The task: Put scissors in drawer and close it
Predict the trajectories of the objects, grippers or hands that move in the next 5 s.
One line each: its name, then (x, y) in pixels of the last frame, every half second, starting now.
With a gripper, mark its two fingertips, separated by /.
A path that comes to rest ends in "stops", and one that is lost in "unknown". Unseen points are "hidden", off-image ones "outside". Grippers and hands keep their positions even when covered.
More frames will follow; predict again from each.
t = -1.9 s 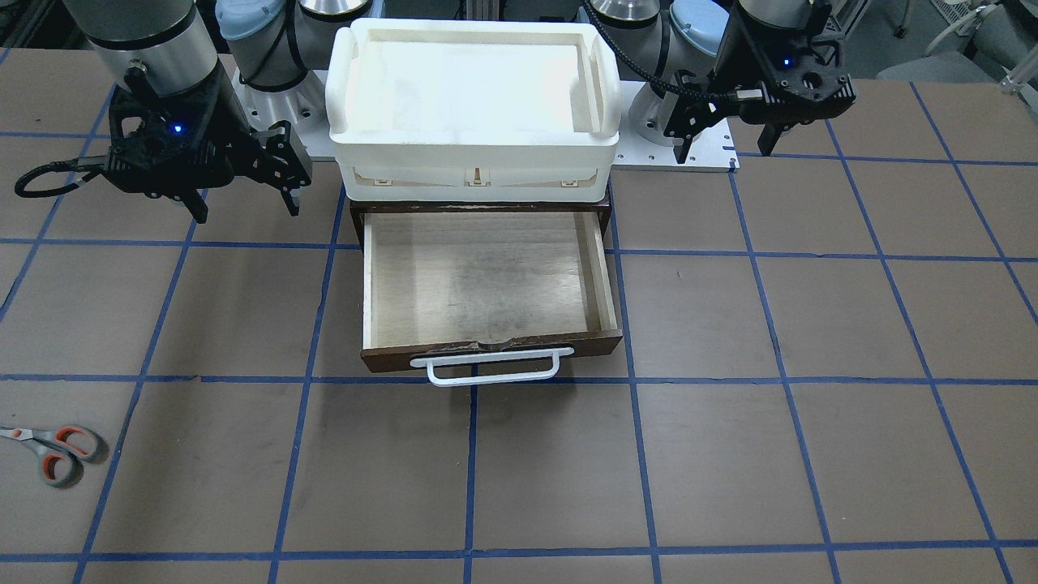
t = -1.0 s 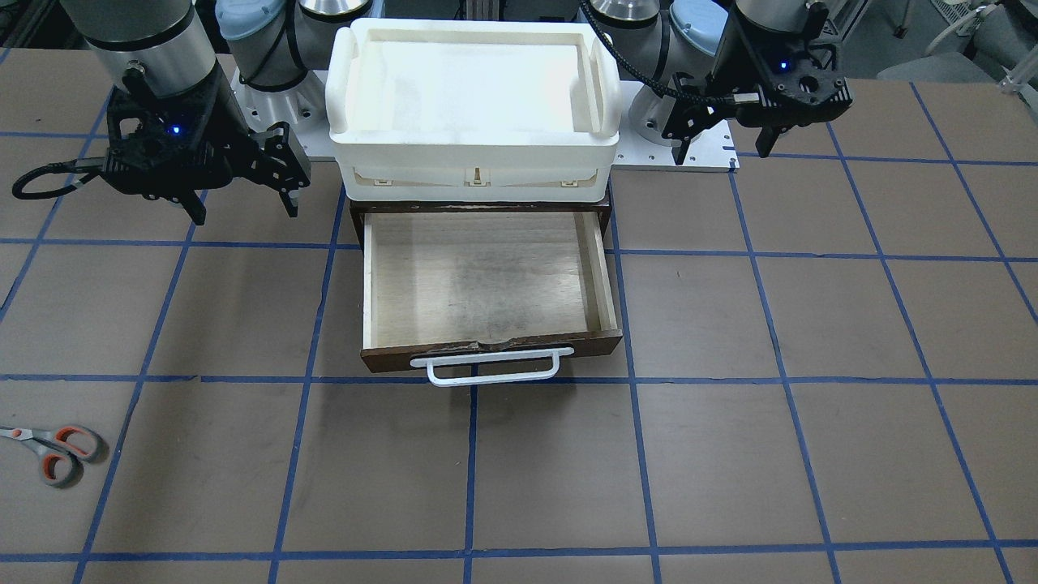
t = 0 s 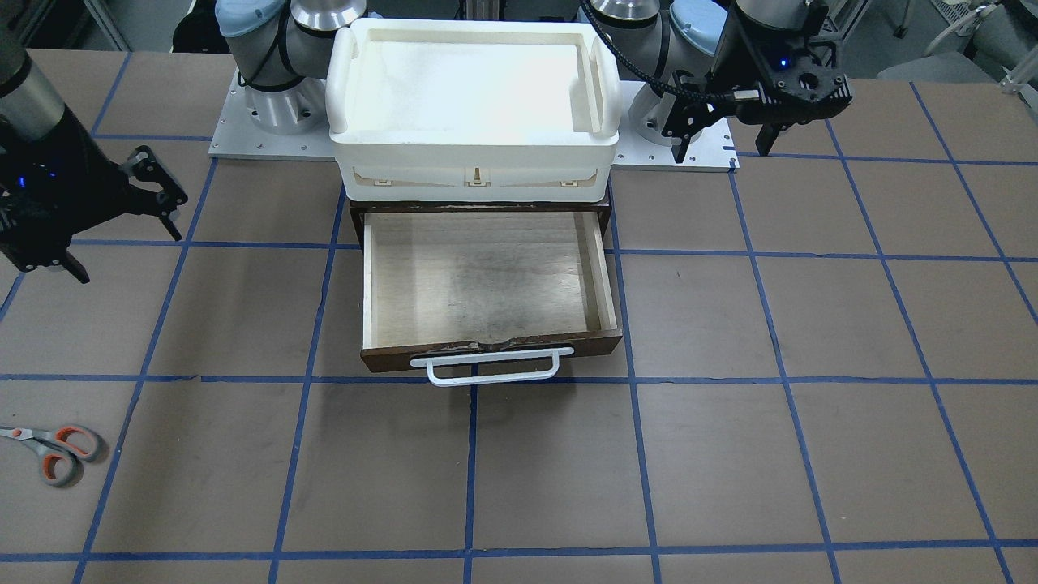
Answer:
robot's right gripper: (175, 238)/(89, 276) (75, 293)/(0, 349) (30, 345)/outside (26, 379)/outside (47, 399)/(2, 461) (57, 408)/(20, 469) (57, 412)/(23, 469) (56, 413)/(24, 467) (54, 412)/(23, 464) (48, 418)/(26, 454) (30, 420)/(17, 439)

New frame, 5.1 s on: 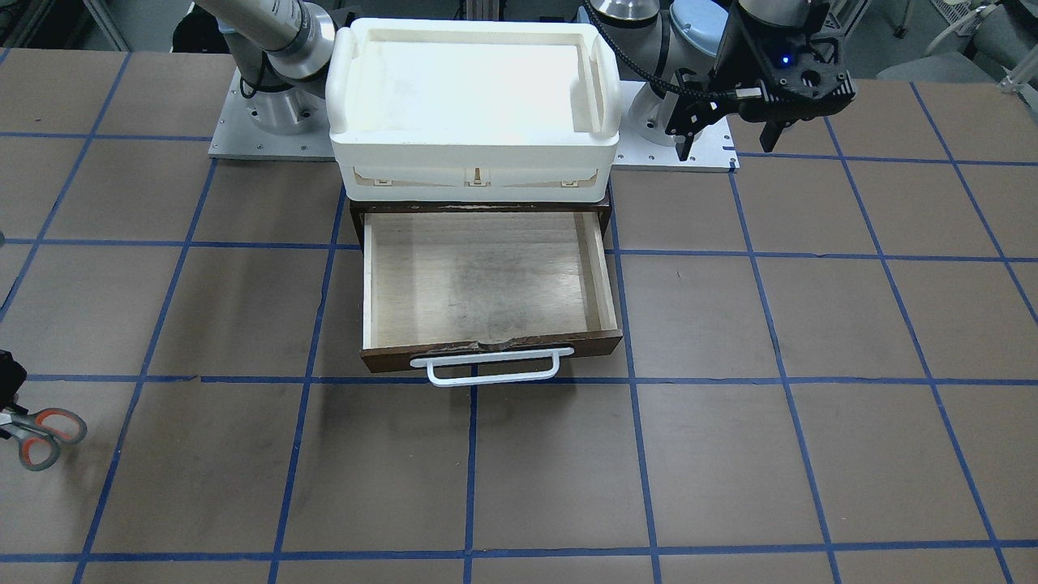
scissors with orange and grey handles: (19, 430) (80, 390) (167, 351) (306, 315) (398, 296) (467, 285) (505, 283) (506, 291) (508, 300) stops
robot's right gripper: (22, 415)/(8, 435) (31, 382)/(15, 403) (182, 329)/(172, 351) (358, 287)/(356, 307) (449, 263)/(451, 281) (482, 262)/(484, 280) (498, 267)/(498, 286) (495, 241)/(482, 292) (439, 247)/(383, 291) (386, 241)/(306, 263) (355, 236)/(269, 248)

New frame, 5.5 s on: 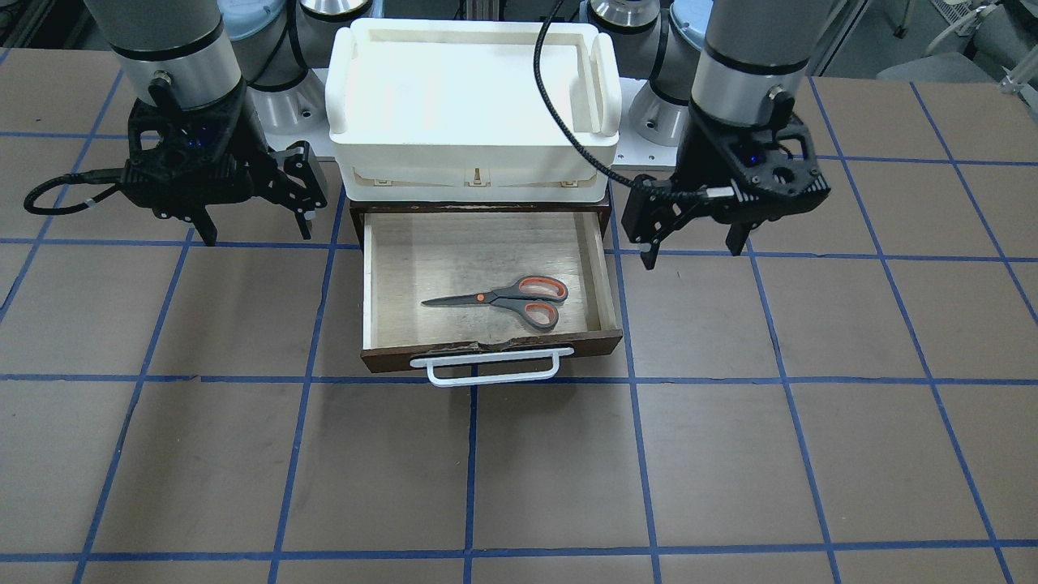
scissors with orange and grey handles: (508, 300) (508, 300) (508, 300) (508, 300) (508, 300) (505, 276) (503, 248) (501, 229) hidden hidden hidden
wooden drawer with white handle: (488, 290) (488, 290) (488, 290) (488, 290) (488, 290) (487, 269) (485, 243) (483, 222) (481, 213) (480, 204) (480, 204)
robot's left gripper: (729, 247)/(650, 262) (621, 342)/(546, 361) (572, 419)/(500, 438) (547, 438)/(478, 448) (538, 423)/(473, 431) (520, 371)/(456, 377) (519, 309)/(454, 314) (528, 275)/(466, 281) (532, 252)/(472, 258) (526, 279)/(461, 283) (541, 251)/(466, 253)
robot's right gripper: (307, 234)/(220, 240) (295, 233)/(208, 238) (296, 233)/(208, 239) (296, 233)/(208, 239) (294, 234)/(206, 239) (293, 234)/(205, 240) (291, 234)/(202, 240) (284, 236)/(195, 240) stops

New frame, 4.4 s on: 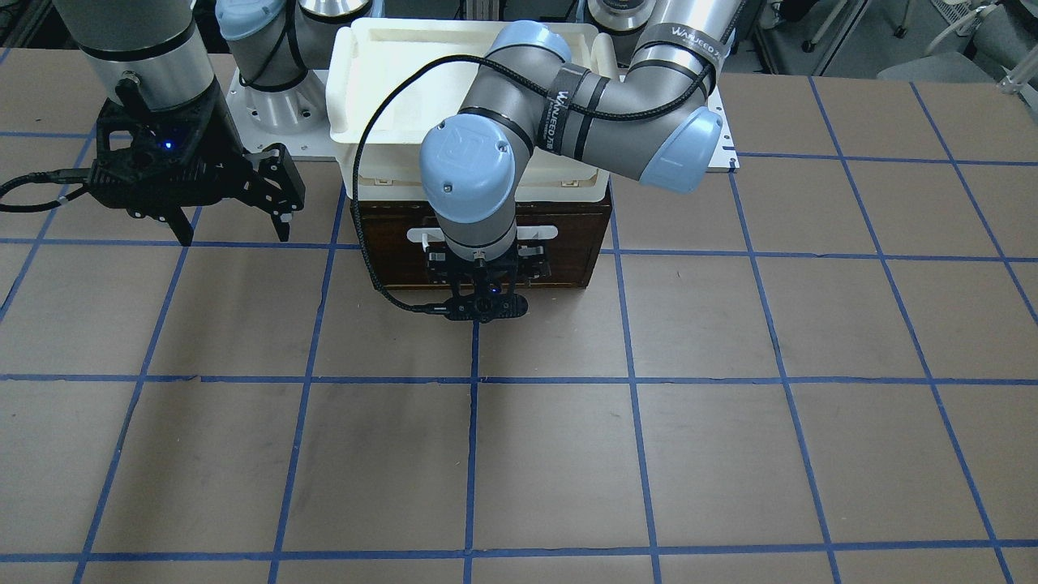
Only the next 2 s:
robot's left gripper: (527, 273)/(463, 278) (534, 260)/(460, 261) (646, 195)/(567, 195) (713, 189)/(635, 188) (725, 185)/(646, 187)

